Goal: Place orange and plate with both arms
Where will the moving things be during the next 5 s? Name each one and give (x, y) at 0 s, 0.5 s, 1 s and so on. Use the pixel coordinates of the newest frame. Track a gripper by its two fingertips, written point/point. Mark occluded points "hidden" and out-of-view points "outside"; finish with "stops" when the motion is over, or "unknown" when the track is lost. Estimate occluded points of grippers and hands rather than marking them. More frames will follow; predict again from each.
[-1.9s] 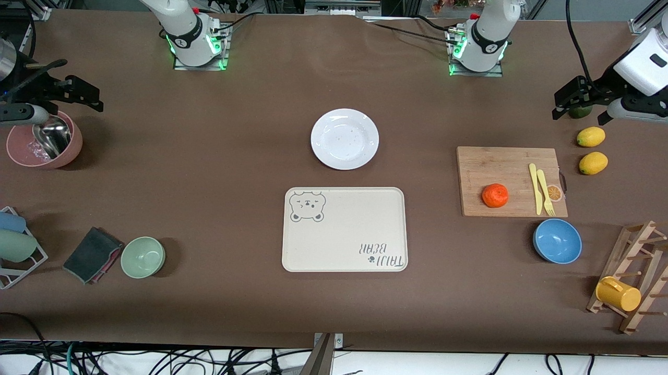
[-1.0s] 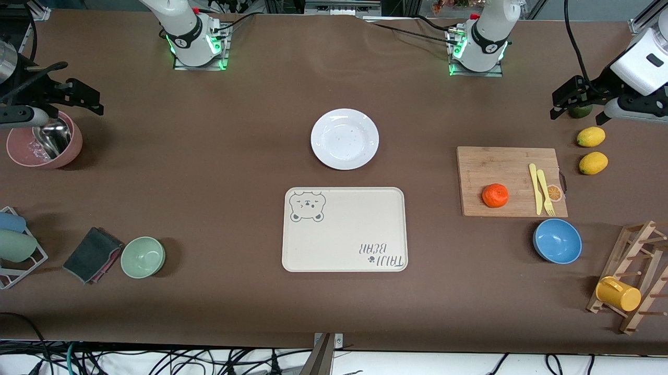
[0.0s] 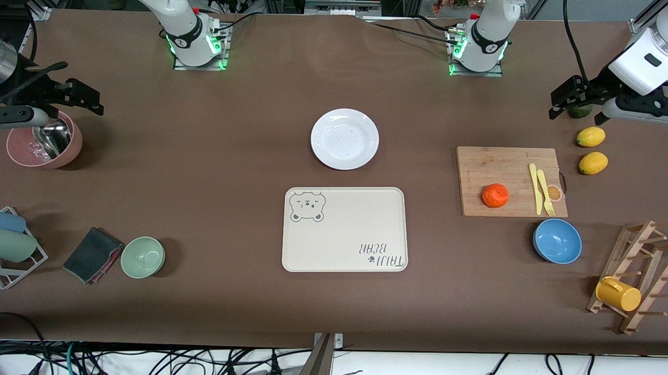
robot's left gripper: (552, 115)/(594, 121) (552, 115)/(594, 121) (553, 115)/(595, 121) (560, 113)/(602, 117) (562, 115)/(603, 119) (554, 135)/(593, 139) (515, 181)/(546, 184) (499, 194)/(528, 196) (485, 192)/(512, 194) (482, 197)/(506, 198) (488, 198)/(509, 200)

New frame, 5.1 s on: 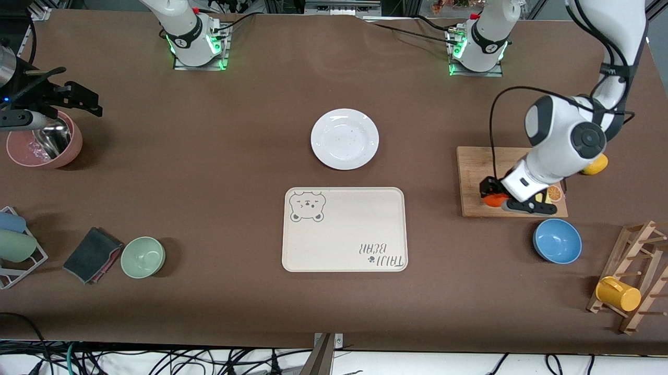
orange: (495, 195) (427, 170) (373, 146) (350, 134) (342, 130) stops
robot's left gripper: (482, 194)/(504, 197) (411, 166)/(433, 171) (351, 140)/(371, 144) (331, 125)/(350, 126) (332, 133)/(355, 133) (344, 155)/(369, 153) (438, 177)/(463, 170) (503, 148)/(533, 139) (563, 127)/(592, 115) (561, 116)/(602, 111) (561, 114)/(604, 111)
robot's right gripper: (58, 115)/(99, 112) (58, 114)/(99, 112) (58, 114)/(99, 112) (58, 114)/(99, 112) (59, 114)/(100, 112) (62, 114)/(103, 111) (135, 121)/(170, 111) (236, 153)/(262, 144) (298, 158)/(319, 152) (308, 152)/(325, 143) (308, 150)/(323, 141)

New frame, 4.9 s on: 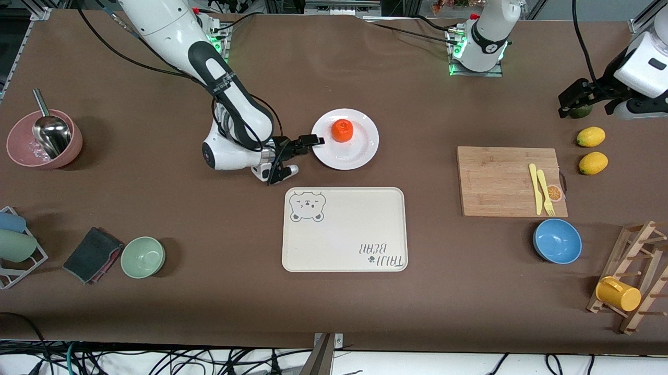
orange: (342, 130) (342, 130) (344, 131) (348, 142) (350, 178) (352, 215) (361, 217) stops
white plate: (344, 139) (345, 139) (347, 139) (350, 151) (349, 188) (349, 225) (359, 228) stops
robot's left gripper: (562, 113)/(605, 110) (559, 117)/(601, 114) (560, 119)/(602, 116) (556, 120)/(597, 118) (552, 120)/(592, 118) stops
robot's right gripper: (307, 150)/(323, 141) (312, 147)/(322, 141) (324, 143)/(327, 142) (326, 149)/(327, 148) (325, 186)/(325, 185) (324, 220)/(325, 220) (329, 223)/(335, 222) (290, 227)/(313, 216) (191, 209)/(222, 196) (88, 152)/(131, 142) (54, 124)/(97, 115)

